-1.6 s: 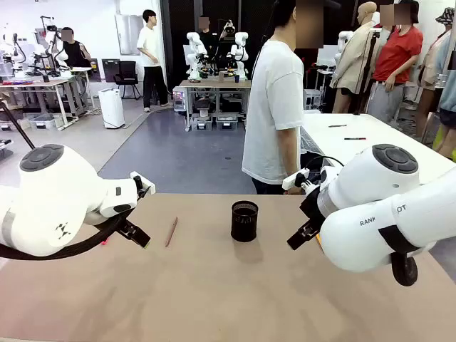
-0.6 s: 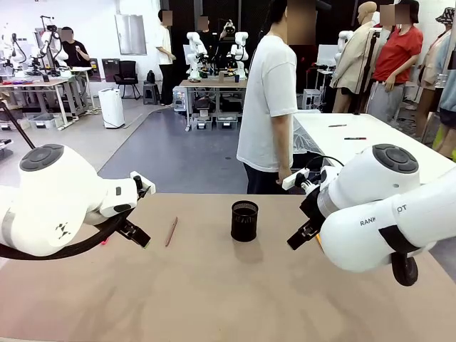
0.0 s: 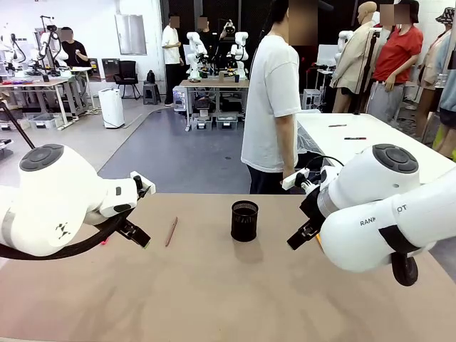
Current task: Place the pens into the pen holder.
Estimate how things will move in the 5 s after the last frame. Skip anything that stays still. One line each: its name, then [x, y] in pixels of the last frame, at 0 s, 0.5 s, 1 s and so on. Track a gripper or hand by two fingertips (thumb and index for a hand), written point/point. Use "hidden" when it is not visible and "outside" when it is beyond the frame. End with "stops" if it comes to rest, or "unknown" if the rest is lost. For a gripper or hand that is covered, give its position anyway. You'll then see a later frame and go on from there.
hand on the left: [294, 185]/[289, 190] [295, 185]/[290, 189] [297, 185]/[291, 189] [299, 185]/[292, 188] [302, 185]/[294, 188] [302, 184]/[295, 188] [302, 183]/[296, 186] [303, 181]/[298, 184] [305, 177]/[300, 180] stops
robot's left gripper: [145, 246]/[123, 231] [146, 246]/[124, 230] [160, 234]/[142, 213] [166, 213]/[150, 190] [169, 217]/[152, 192] [170, 218]/[153, 194] [172, 230]/[162, 208] [124, 195]/[117, 175] [102, 175]/[93, 157] [94, 170]/[84, 152] [94, 170]/[84, 152]
robot's right gripper: [313, 229]/[290, 246] [312, 230]/[290, 246] [297, 226]/[275, 242] [302, 193]/[283, 207] [305, 189]/[286, 203] [305, 189]/[286, 204] [306, 191]/[288, 205] [318, 168]/[303, 179] [343, 149]/[330, 157] [350, 147]/[338, 155] [352, 147]/[339, 156]

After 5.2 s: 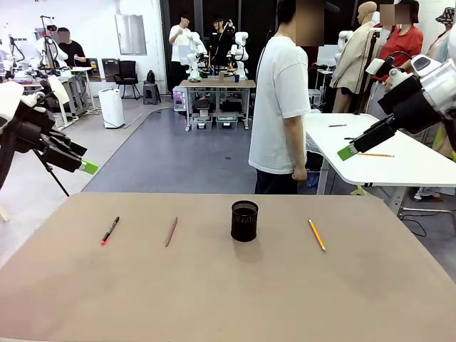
dark pink pen: [338, 126] [338, 126] [338, 125] [340, 118] [338, 118] [336, 119] [335, 120] [332, 120] [329, 120] [327, 120] hidden
hand on the left: [307, 177]/[302, 180] [302, 177]/[297, 180] [297, 176]/[292, 179] [295, 171]/[290, 175] [306, 157]/[305, 161] [321, 141]/[323, 146] [336, 126]/[342, 131] [337, 122]/[341, 127] [334, 120]/[336, 126] [331, 119]/[331, 125] [354, 138]/[353, 143]
robot's left gripper: [94, 170]/[84, 152] [94, 170]/[84, 152] [104, 175]/[95, 159] [162, 184]/[145, 176] [183, 186]/[161, 175] [185, 186]/[163, 176] [188, 204]/[163, 195] [189, 218]/[163, 210] [195, 217]/[168, 214] [198, 219]/[171, 215] [194, 222]/[168, 219]

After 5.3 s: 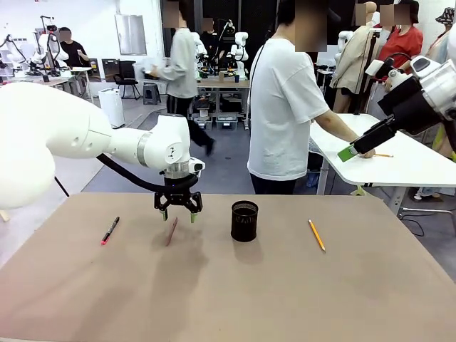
pink pen: [172, 232] [172, 232] [172, 232] [172, 232] [179, 229] [183, 215] [181, 192] [176, 173] [176, 172] [160, 157] [142, 143]
black pen with red end: hidden [314, 114] [309, 118] [304, 123] [294, 129] [280, 136] [265, 142] [253, 151] [239, 190] [241, 214] [241, 215]
dark pink pen: hidden [314, 115] [309, 119] [304, 124] [294, 130] [280, 136] [266, 142] [287, 154] [296, 157] [294, 157] [274, 152]
yellow pencil: [375, 155] [311, 110] [307, 115] [303, 120] [297, 125] [284, 132] [268, 140] [287, 150] [298, 153] [295, 152] [278, 148]
hand on the left: [371, 152]/[370, 157] [315, 113]/[316, 119] [310, 127]/[310, 133] [305, 141]/[304, 147] [299, 135]/[299, 141] [285, 131]/[284, 138] [264, 137]/[262, 145] [247, 142]/[245, 148] [236, 179]/[234, 184] [234, 181]/[224, 190] [262, 148]/[261, 156]
hand on the right: outside [314, 108]/[316, 113] [310, 114]/[311, 118] [306, 119]/[307, 124] [299, 122]/[300, 127] [284, 129]/[285, 134] [266, 138]/[265, 145] [285, 148]/[282, 156] [296, 150]/[292, 159] [293, 150]/[289, 160] [275, 148]/[271, 156]
robot's left gripper: [193, 223]/[168, 220] [192, 226]/[167, 223] [186, 227]/[168, 225] [179, 227]/[174, 227] [186, 228]/[183, 228] [186, 215]/[184, 215] [187, 184]/[186, 184] [177, 160]/[178, 160] [178, 163]/[179, 163] [160, 147]/[160, 147] [141, 133]/[141, 132]

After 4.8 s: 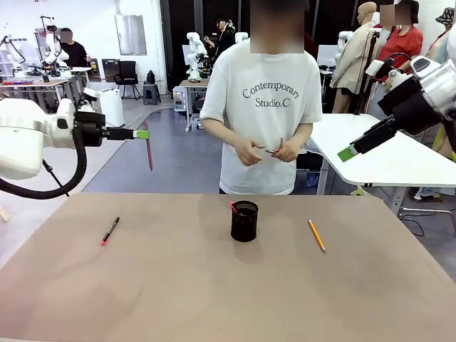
pink pen: [148, 146] [133, 140] [133, 140] [133, 140] [133, 140] [133, 140] [133, 140] [133, 140] [133, 140] [144, 136] [176, 139]
dark pink pen: [279, 152] [268, 152] [233, 191] [240, 214] stops
yellow pencil: [281, 148] [275, 150] [294, 155] [286, 151] [258, 159] [246, 180] [238, 205] [236, 209] stops
hand on the left: [262, 148]/[260, 159] [261, 148]/[264, 152] [229, 177]/[227, 182] [236, 170]/[229, 177] [246, 155]/[246, 161] [238, 163]/[235, 168] [226, 176]/[217, 181] [221, 188]/[215, 192] [227, 191]/[222, 195] [214, 185]/[211, 188] outside
hand on the right: [279, 147]/[274, 155] [271, 150]/[268, 158] [291, 153]/[289, 164] [284, 148]/[281, 158] [263, 154]/[265, 164] [272, 169]/[275, 176] [288, 186]/[292, 190] [301, 190]/[307, 194] [300, 189]/[304, 193] outside outside
robot's left gripper: [147, 136]/[148, 136] [133, 130]/[133, 130] [132, 131]/[132, 130] [132, 131]/[132, 130] [132, 131]/[132, 130] [132, 131]/[132, 130] [132, 131]/[132, 130] [132, 131]/[132, 130] [132, 131]/[133, 131] [140, 127]/[141, 127] [173, 127]/[174, 126]

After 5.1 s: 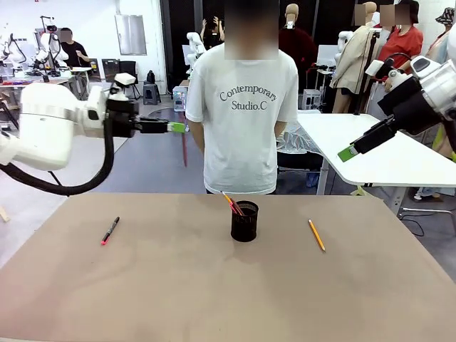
pink pen: [183, 140] [221, 155] [242, 166] [243, 167] [245, 172] [248, 177] [249, 180] [249, 188] [247, 210] [241, 214] [241, 214]
robot's left gripper: [182, 129]/[182, 128] [220, 144]/[220, 143] [244, 158]/[244, 157] [245, 159]/[245, 157] [246, 165]/[246, 164] [251, 171]/[251, 170] [251, 173]/[251, 171] [251, 176]/[251, 175] [250, 178]/[251, 174] [247, 182]/[248, 170] [241, 179]/[242, 165]

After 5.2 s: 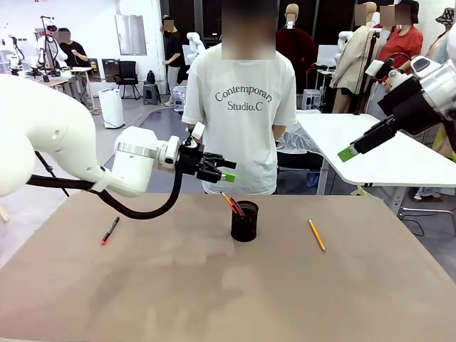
robot's left gripper: [234, 180]/[235, 167] [199, 187]/[203, 172] [170, 180]/[172, 165] [145, 175]/[151, 162] [149, 178]/[155, 165] stops
robot's right gripper: [352, 149]/[339, 157] [352, 149]/[339, 157] [352, 149]/[339, 157] [352, 149]/[339, 157] [352, 149]/[339, 157] [352, 149]/[339, 157] [349, 154]/[334, 162] [330, 173]/[308, 179] [337, 178]/[312, 186] [336, 177]/[311, 184] [329, 189]/[303, 193]

